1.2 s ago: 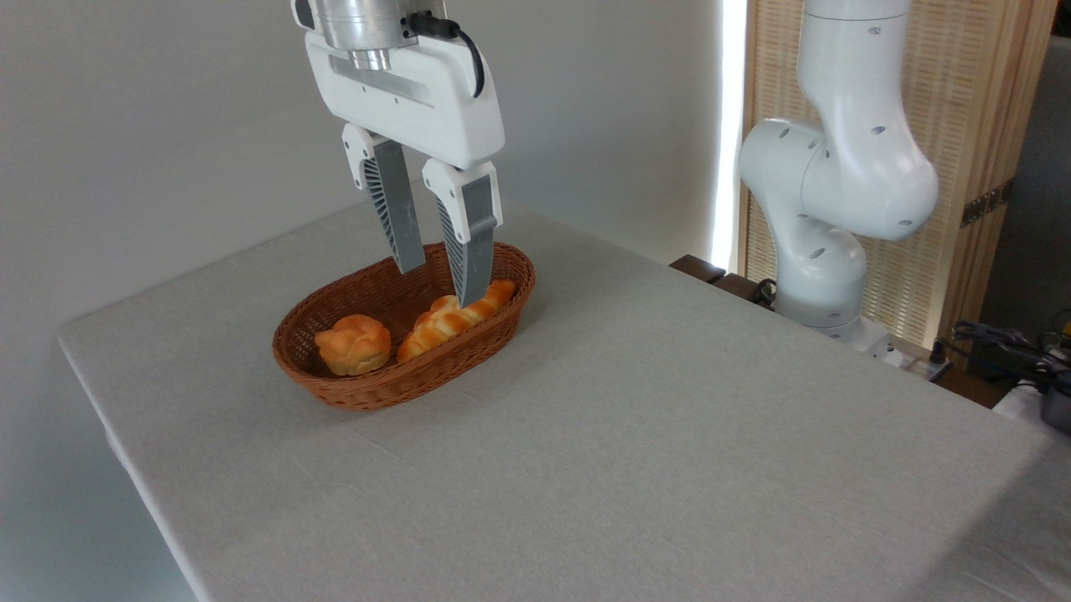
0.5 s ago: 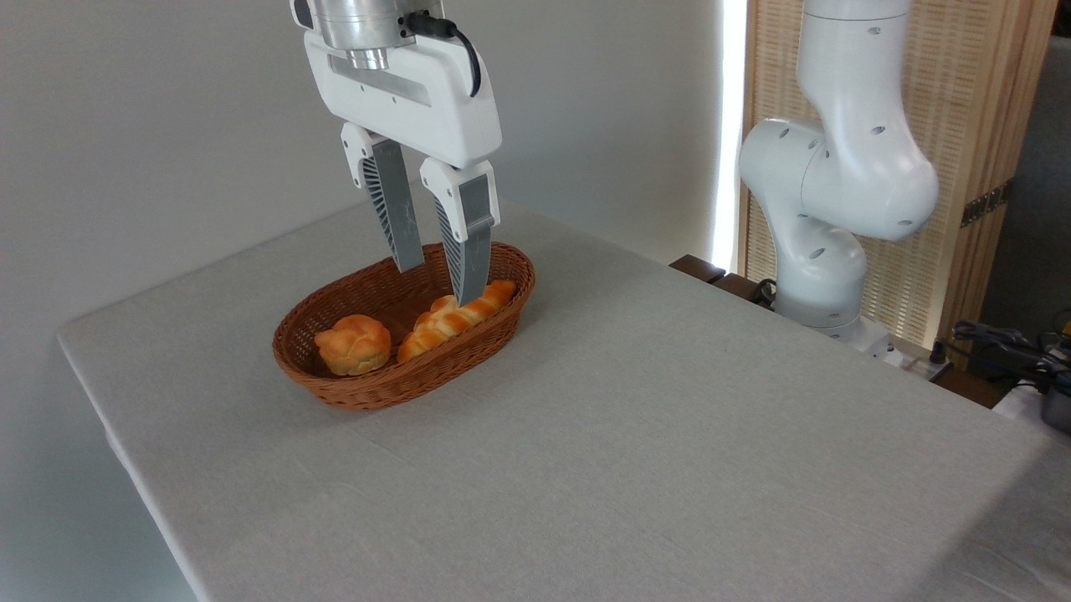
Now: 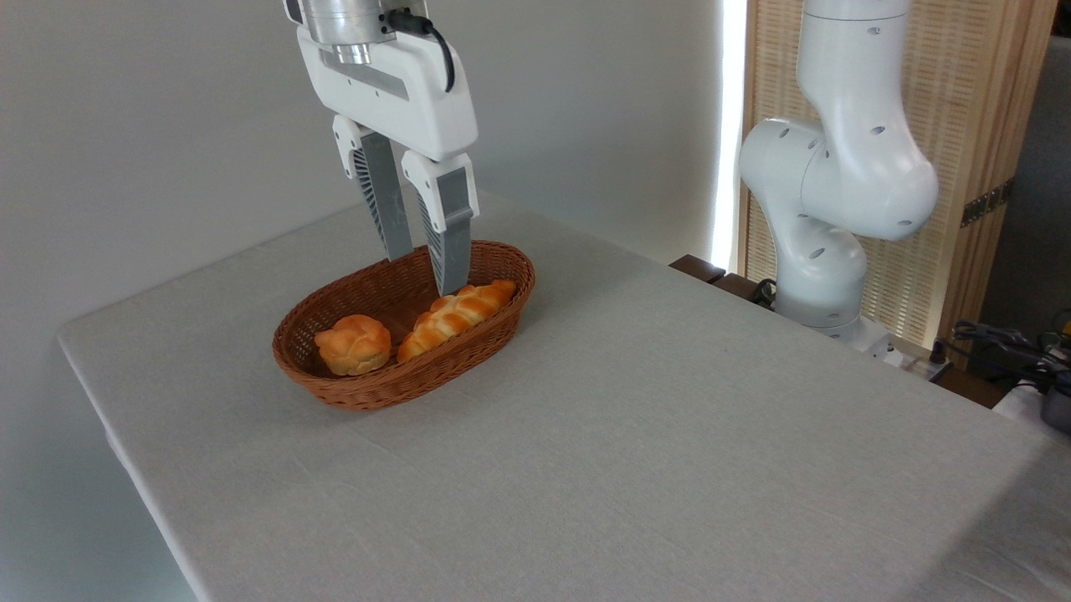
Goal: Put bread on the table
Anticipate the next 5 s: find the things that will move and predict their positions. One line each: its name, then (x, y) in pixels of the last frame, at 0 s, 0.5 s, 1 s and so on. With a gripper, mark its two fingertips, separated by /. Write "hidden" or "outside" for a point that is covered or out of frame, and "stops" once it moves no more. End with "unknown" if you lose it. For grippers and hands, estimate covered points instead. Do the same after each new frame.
round bread roll: (353, 344) (353, 344) (353, 344) (353, 344) (353, 345) (352, 346) (351, 346) (350, 343) (352, 323) (356, 317) (376, 353)
robot gripper: (400, 256)/(453, 291) (377, 254)/(418, 293) (356, 256)/(380, 298) (346, 293)/(365, 334) (348, 308)/(363, 346) (349, 323)/(361, 357) (350, 338)/(360, 368) (351, 339)/(357, 357) (351, 318)/(356, 334) (352, 311)/(357, 327) (369, 347)/(375, 365)

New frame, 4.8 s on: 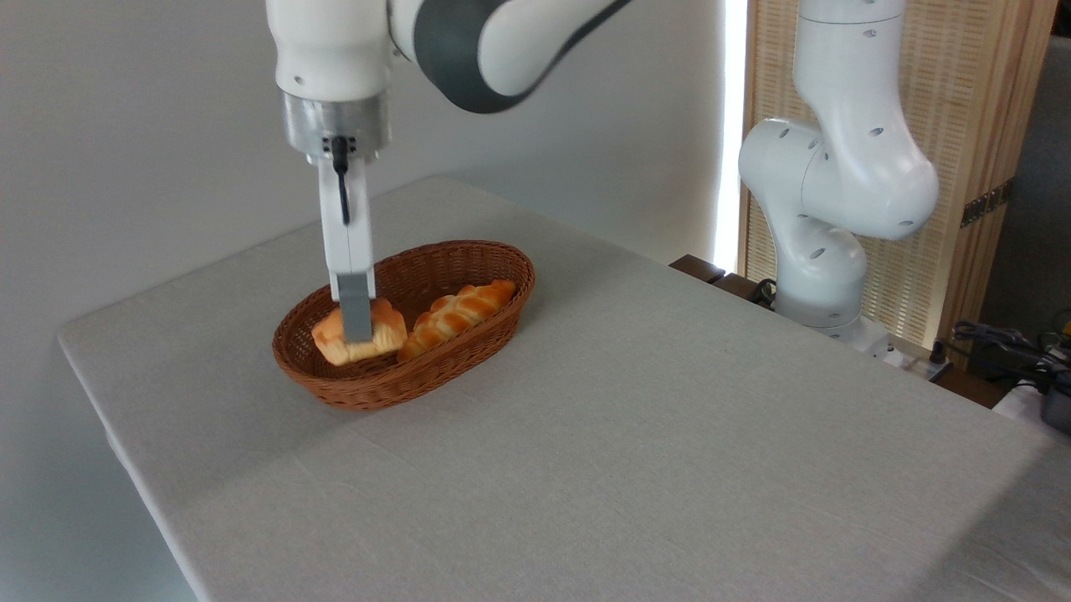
round bread roll: (360, 331) (400, 385) (414, 429) (420, 455) (420, 467) stops
robot gripper: (353, 324)/(358, 341) (393, 381)/(400, 400) (393, 393)/(404, 428) (397, 382)/(415, 433) (398, 347)/(429, 407) (385, 285)/(433, 337) (393, 267)/(446, 306) (393, 270)/(444, 307) (398, 279)/(449, 316) (405, 288)/(462, 326) (407, 289)/(465, 328)

